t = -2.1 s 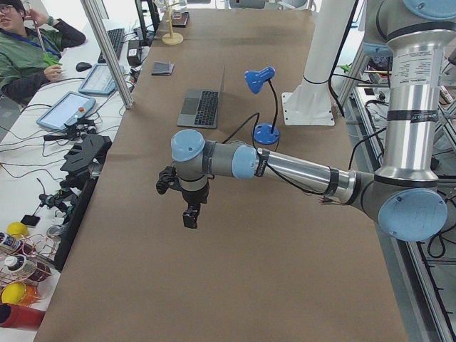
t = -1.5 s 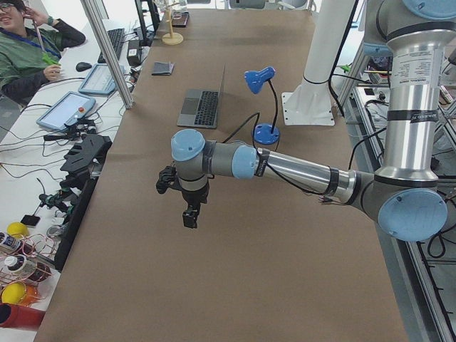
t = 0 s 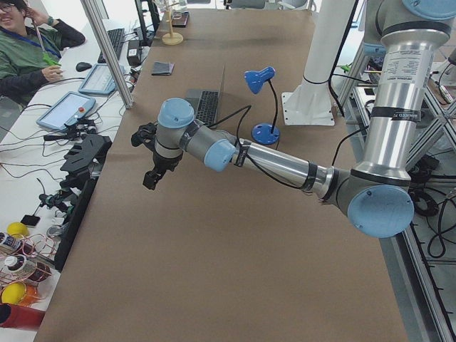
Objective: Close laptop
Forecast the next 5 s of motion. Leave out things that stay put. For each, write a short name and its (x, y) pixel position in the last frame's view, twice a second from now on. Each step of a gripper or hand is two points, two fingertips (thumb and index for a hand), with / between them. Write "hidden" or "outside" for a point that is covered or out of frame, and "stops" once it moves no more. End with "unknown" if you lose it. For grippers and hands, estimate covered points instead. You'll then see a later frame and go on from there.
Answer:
green-handled grabber stick: (41, 38) (38, 26) (34, 14) (32, 7) stops
hand on the left: (59, 66)/(63, 71) (41, 87)/(43, 92) (22, 108)/(24, 113) (14, 117)/(15, 122) (16, 115)/(17, 120) stops
robot's left gripper: (152, 187)/(170, 171) (165, 167)/(176, 155) (198, 139)/(198, 139) (218, 121)/(218, 121) (225, 111)/(225, 111) (230, 103)/(230, 103) (229, 101)/(229, 101) (229, 99)/(229, 99) (225, 97)/(225, 97) (216, 97)/(216, 97) (207, 99)/(207, 99)
robot's right gripper: (227, 10)/(224, 6) (228, 23)/(227, 23) (233, 30)/(233, 30) (237, 42)/(237, 42) (244, 62)/(244, 62) (245, 70)/(245, 70) (234, 68)/(234, 68) (227, 66)/(227, 66) (224, 65)/(224, 65) (216, 67)/(216, 67) (205, 67)/(205, 67)

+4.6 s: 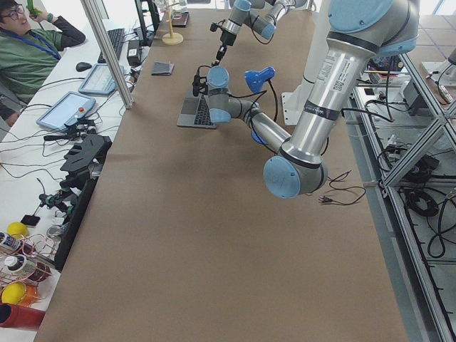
green-handled grabber stick: (31, 6) (32, 7) (32, 7) (32, 7) (37, 5) (43, 4) (47, 8) (49, 19) (41, 23) (42, 27) (43, 31)
hand on the left: (18, 113)/(19, 118) (18, 113)/(19, 118) (18, 113)/(19, 118) (18, 113)/(19, 118) (18, 114)/(19, 118) (17, 114)/(19, 118) (21, 99)/(24, 104) (31, 69)/(34, 74) (53, 42)/(58, 46) (48, 46)/(53, 51) (43, 52)/(48, 57)
hand on the right: (33, 18)/(31, 11) (33, 18)/(31, 11) (33, 18)/(31, 11) (33, 18)/(31, 11) (41, 13)/(40, 7) (50, 7)/(48, 2) (51, 8)/(49, 4) (44, 16)/(41, 11) (37, 27)/(34, 21) (44, 19)/(41, 14) (53, 4)/(51, 1)
robot's left gripper: (215, 97)/(215, 97) (206, 99)/(206, 99) (195, 105)/(195, 105) (186, 111)/(186, 111) (182, 119)/(182, 119) (183, 117)/(183, 117) (184, 111)/(184, 111) (186, 123)/(189, 116) (176, 158)/(187, 144) (188, 203)/(199, 183) (197, 221)/(204, 199)
robot's right gripper: (215, 67)/(215, 67) (204, 67)/(204, 67) (199, 72)/(199, 72) (197, 78)/(197, 78) (197, 81)/(197, 81) (196, 79)/(196, 79) (192, 66)/(192, 66) (191, 48)/(192, 45) (199, 28)/(199, 21) (213, 12)/(213, 5) (230, 11)/(230, 4)

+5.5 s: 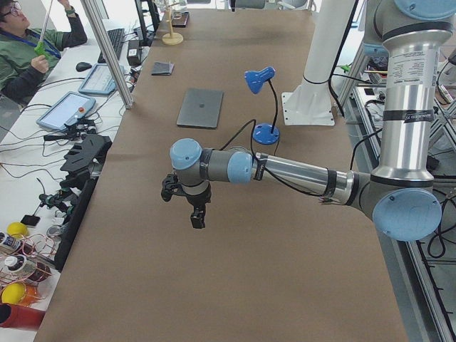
hand on the right: (57, 1)/(53, 0) (57, 2)/(54, 0) (58, 2)/(55, 0) (57, 2)/(54, 0) (57, 2)/(54, 0) (54, 3)/(51, 0) (53, 3)/(50, 0) (53, 2)/(49, 0) (53, 2)/(50, 0) (49, 5)/(46, 3) (40, 13)/(36, 9)
robot's left gripper: (202, 225)/(208, 203) (210, 233)/(214, 210) (209, 229)/(214, 206) stops

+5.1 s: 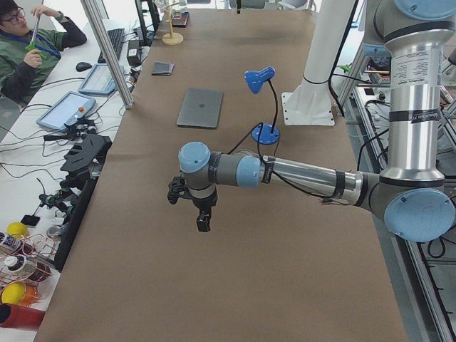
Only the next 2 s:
hand on the left: (36, 51)/(41, 56) (33, 54)/(38, 59) (33, 56)/(38, 60) (36, 58)/(42, 62) (41, 60)/(47, 64)

